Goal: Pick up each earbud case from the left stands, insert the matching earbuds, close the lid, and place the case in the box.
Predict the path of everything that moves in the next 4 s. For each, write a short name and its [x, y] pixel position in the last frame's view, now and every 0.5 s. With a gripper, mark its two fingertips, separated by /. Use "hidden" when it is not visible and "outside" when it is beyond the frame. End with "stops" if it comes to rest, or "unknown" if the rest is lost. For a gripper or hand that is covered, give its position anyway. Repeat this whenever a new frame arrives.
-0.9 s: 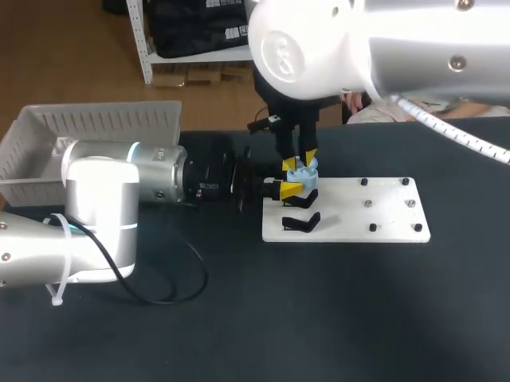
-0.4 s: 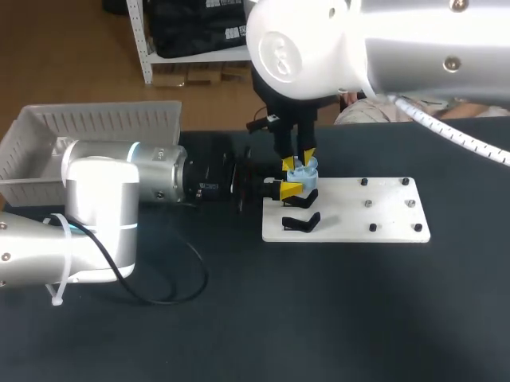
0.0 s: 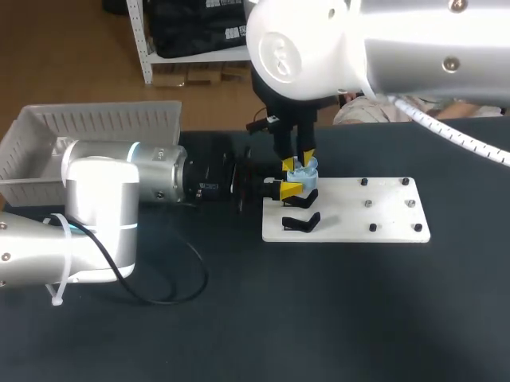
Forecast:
robot's right gripper: [295, 168]/[303, 165] [293, 170]/[301, 167] [294, 170]/[302, 167] [294, 172]/[302, 169] [289, 173]/[305, 167] [286, 152]/[321, 143] [303, 148]/[354, 143] [308, 162]/[358, 158] [324, 128]/[377, 128]

